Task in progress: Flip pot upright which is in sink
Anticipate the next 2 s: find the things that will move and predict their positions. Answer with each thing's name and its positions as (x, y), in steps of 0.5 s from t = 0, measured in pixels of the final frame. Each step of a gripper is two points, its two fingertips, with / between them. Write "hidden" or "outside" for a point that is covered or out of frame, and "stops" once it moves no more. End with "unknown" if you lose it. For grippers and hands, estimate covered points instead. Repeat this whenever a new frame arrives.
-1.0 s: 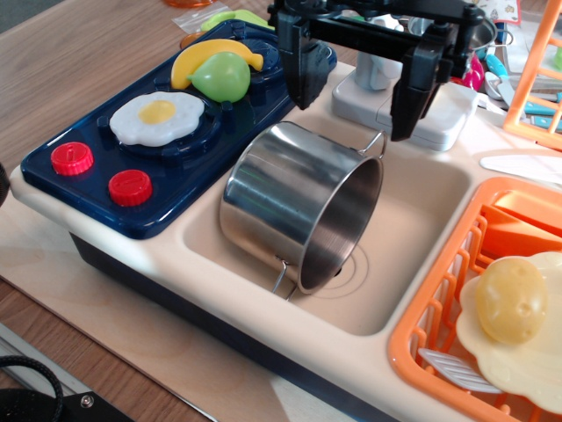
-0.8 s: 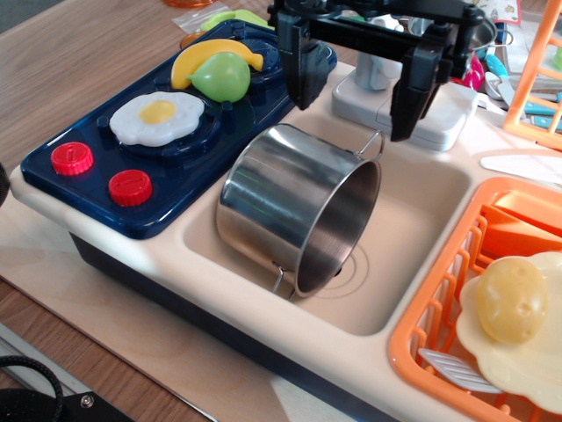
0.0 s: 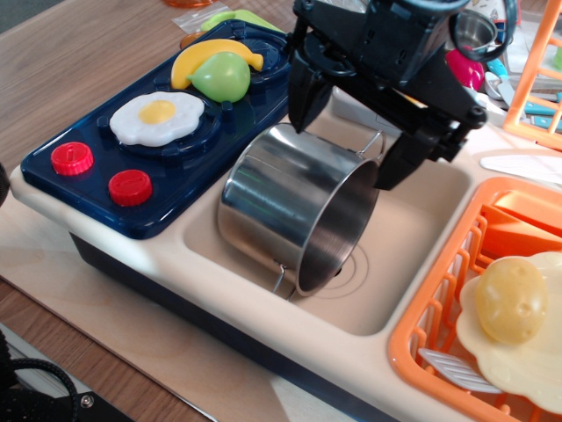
stainless steel pot: (299, 208) (300, 207) (300, 207) (303, 197) (353, 243)
black robot gripper: (299, 131)/(382, 188) (306, 146)/(377, 214) (291, 149)/(354, 217) (277, 137)/(317, 178) (283, 178)/(293, 185)

